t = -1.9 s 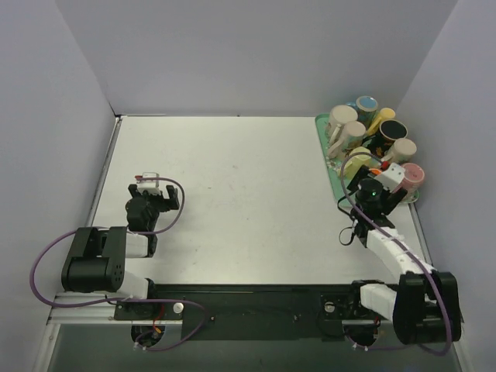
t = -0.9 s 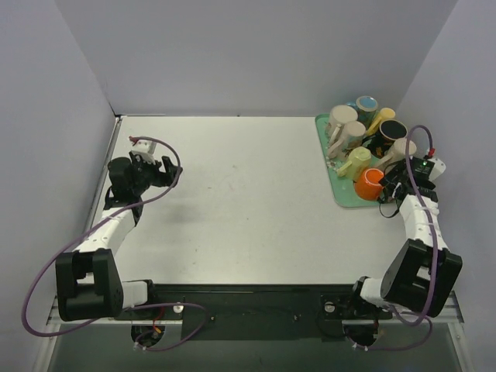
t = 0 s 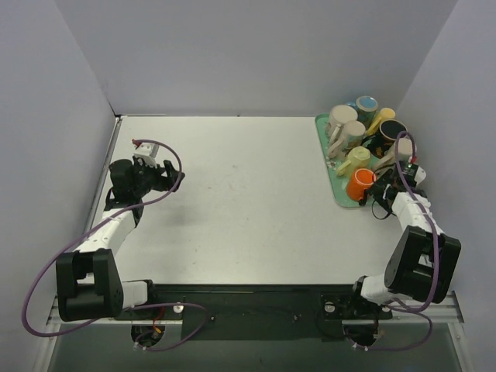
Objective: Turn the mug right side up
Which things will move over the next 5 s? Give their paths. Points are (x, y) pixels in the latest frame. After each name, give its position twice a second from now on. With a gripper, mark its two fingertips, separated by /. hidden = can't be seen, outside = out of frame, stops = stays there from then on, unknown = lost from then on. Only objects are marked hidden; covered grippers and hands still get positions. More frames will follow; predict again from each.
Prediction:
orange mug: (361, 184) (355, 186) hidden hidden (299, 167) (248, 166) (236, 159) (208, 143) (207, 139) (210, 140) (210, 136)
robot's left gripper: (165, 169)/(184, 173) (166, 169)/(185, 174) (167, 169)/(186, 174) (174, 171)/(190, 179) (217, 161)/(228, 185) (147, 126)/(162, 151) (186, 140)/(186, 159) (192, 154)/(192, 170) (184, 136)/(189, 145) (181, 131)/(188, 138) (183, 133)/(188, 140)
robot's right gripper: (371, 194)/(381, 203) (354, 194)/(372, 203) (348, 195)/(357, 199) (352, 195)/(355, 197) (296, 181)/(299, 182) (251, 182)/(254, 182) (245, 175)/(249, 176) (211, 159)/(214, 160) (232, 142)/(236, 143) (216, 154)/(220, 155) (215, 153)/(218, 154)

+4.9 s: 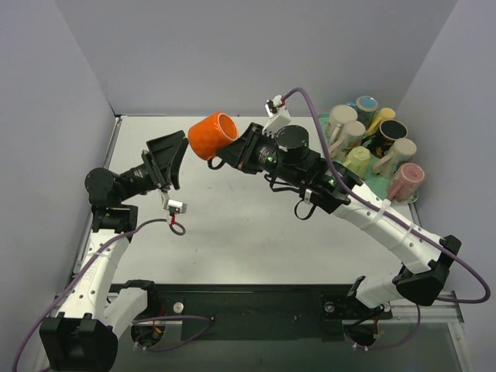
orange mug: (212, 136) (196, 138) (185, 145) (185, 165) (190, 191) (196, 183) stops
pale yellow-green mug: (356, 161) (356, 161) (356, 161) (356, 161) hidden hidden hidden hidden (339, 160) (282, 159) (234, 160)
robot's left gripper: (183, 133)/(188, 140) (184, 135)/(188, 139) (186, 139)/(186, 140) (173, 167)/(173, 168) (180, 187)/(181, 188) (187, 179)/(188, 179) (182, 168)/(191, 171) (187, 161)/(196, 165) (193, 163)/(204, 181) (165, 147)/(173, 167) (190, 161)/(196, 169)
robot's right gripper: (217, 153)/(220, 153) (200, 155)/(203, 155) (202, 148)/(224, 154) (321, 158)/(349, 170) (351, 164)/(369, 177) (341, 159)/(355, 169) (345, 164)/(355, 174) (347, 173)/(350, 175) (341, 164)/(344, 166) (278, 166)/(282, 167) (235, 174)/(238, 175)

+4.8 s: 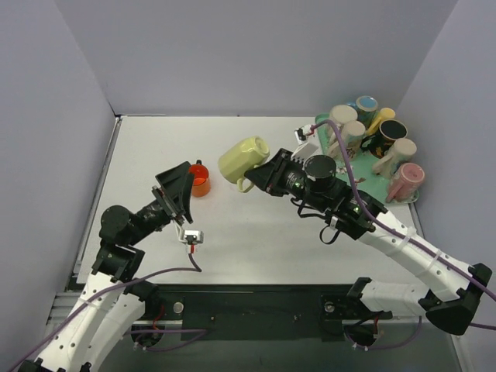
pale yellow-green mug: (243, 160) (216, 160) (220, 157) (205, 161) (199, 177) (164, 196) (161, 179) stops
robot's left gripper: (189, 163)/(195, 173) (190, 164)/(196, 169) (196, 164)/(199, 170) (198, 162)/(200, 166) (196, 168)/(196, 169) (156, 192)/(158, 194) (149, 178)/(150, 179) (145, 174)/(163, 176) (137, 154)/(159, 160) (160, 160)/(180, 170) (184, 163)/(202, 180)
robot's right gripper: (247, 172)/(250, 173) (220, 173)/(223, 174) (223, 172)/(226, 172) (209, 175)/(212, 176) (234, 161)/(258, 168) (275, 171)/(304, 176) (314, 171)/(342, 182) (374, 180)/(396, 201) (390, 181)/(406, 198) (392, 188)/(404, 201) (397, 191)/(400, 194)

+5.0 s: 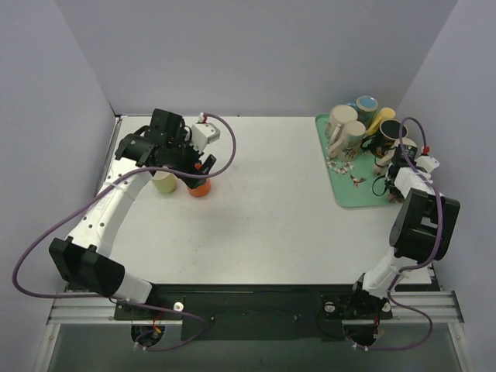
pink patterned mug: (406, 181) (387, 168) (308, 154) (270, 157) (252, 157) (248, 172) (246, 158) (231, 171) (232, 179) stops
robot's left gripper: (187, 164)/(205, 182) (219, 154)/(229, 183) (241, 164)/(233, 181) (245, 166)/(241, 171) (241, 159)/(241, 160) (237, 163)/(237, 164) (239, 147)/(240, 149) (219, 166)/(220, 166) (217, 169)/(225, 175) (211, 151)/(223, 161) (211, 157)/(222, 167)
robot's right gripper: (396, 192)/(399, 195) (382, 178)/(385, 181) (304, 171)/(307, 173) (267, 178)/(270, 179) (254, 177)/(257, 178) (276, 163)/(300, 168) (328, 172)/(354, 182) (334, 179)/(361, 189) (372, 169)/(390, 186) (376, 161)/(390, 176) (378, 160)/(390, 173)

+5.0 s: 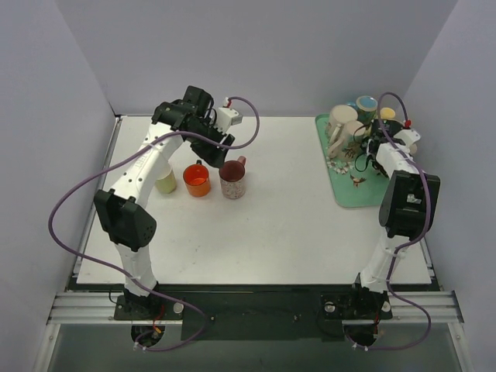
cream mug with colourful print: (396, 157) (396, 157) (395, 158) (382, 175) (350, 170) (321, 172) (291, 175) (273, 175) (194, 197) (161, 210) (153, 215)
robot's left gripper: (211, 157)/(223, 167) (216, 159)/(227, 168) (220, 159)/(230, 169) (223, 166)/(233, 182) (229, 170)/(227, 195) (263, 179)/(259, 190) (265, 169)/(265, 178) (261, 170)/(261, 170) (178, 176)/(179, 177) (141, 206)/(142, 207) (143, 206)/(145, 208)
robot's right gripper: (379, 160)/(391, 173) (386, 177)/(396, 186) (390, 175)/(394, 178) (387, 185)/(391, 188) (352, 183)/(356, 186) (321, 185)/(324, 187) (294, 189)/(297, 190) (280, 188)/(286, 190) (295, 179)/(315, 184) (305, 181)/(325, 187) (332, 172)/(352, 183)

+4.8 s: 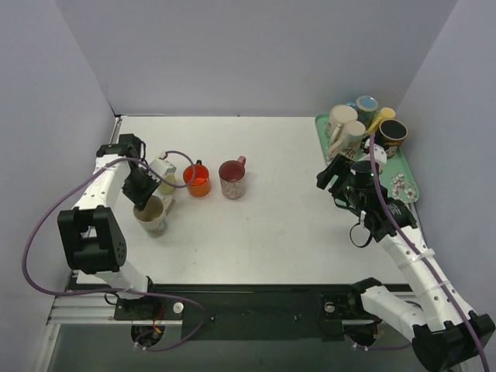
cream and teal seashell mug: (348, 140) (348, 140) (348, 140) (348, 140) (348, 140) (348, 140) (343, 155) (324, 152) (294, 150) (273, 155) (258, 158)
robot's left gripper: (143, 207)/(144, 208) (143, 198)/(152, 208) (146, 166)/(159, 178) (162, 166)/(175, 180) (162, 167)/(175, 180) (161, 167)/(173, 181) (170, 169)/(182, 185) (192, 147)/(201, 170) (237, 176)/(233, 191) (233, 158)/(235, 171) (238, 156)/(241, 168)
robot's right gripper: (319, 176)/(339, 185) (351, 162)/(369, 175) (332, 142)/(346, 154) (337, 156)/(347, 163) (343, 162)/(353, 168) (345, 154)/(352, 159) (343, 164)/(347, 166) (327, 158)/(331, 160) (296, 163)/(299, 164) (276, 169)/(279, 170) (262, 171)/(266, 172)

